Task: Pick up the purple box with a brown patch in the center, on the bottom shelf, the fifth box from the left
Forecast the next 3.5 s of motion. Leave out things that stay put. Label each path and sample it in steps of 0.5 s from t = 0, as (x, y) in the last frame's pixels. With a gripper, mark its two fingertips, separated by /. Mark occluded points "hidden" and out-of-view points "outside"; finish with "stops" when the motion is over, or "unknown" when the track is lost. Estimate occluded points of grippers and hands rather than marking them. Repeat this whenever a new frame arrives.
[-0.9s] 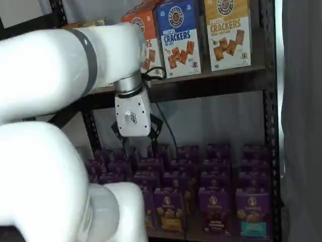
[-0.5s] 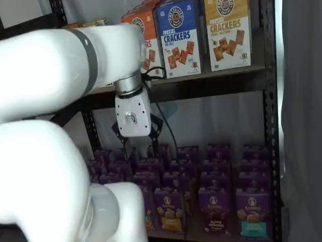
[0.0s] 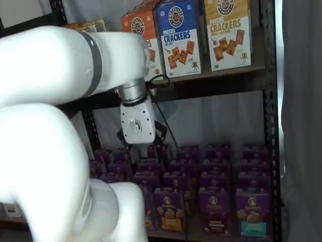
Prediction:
gripper: (135, 159)/(160, 158) (144, 170)/(167, 169) (153, 177)/(176, 176) (163, 183)/(185, 183) (170, 188)/(191, 188) (175, 191)/(196, 190) (182, 194)/(202, 193) (189, 192)/(208, 192)

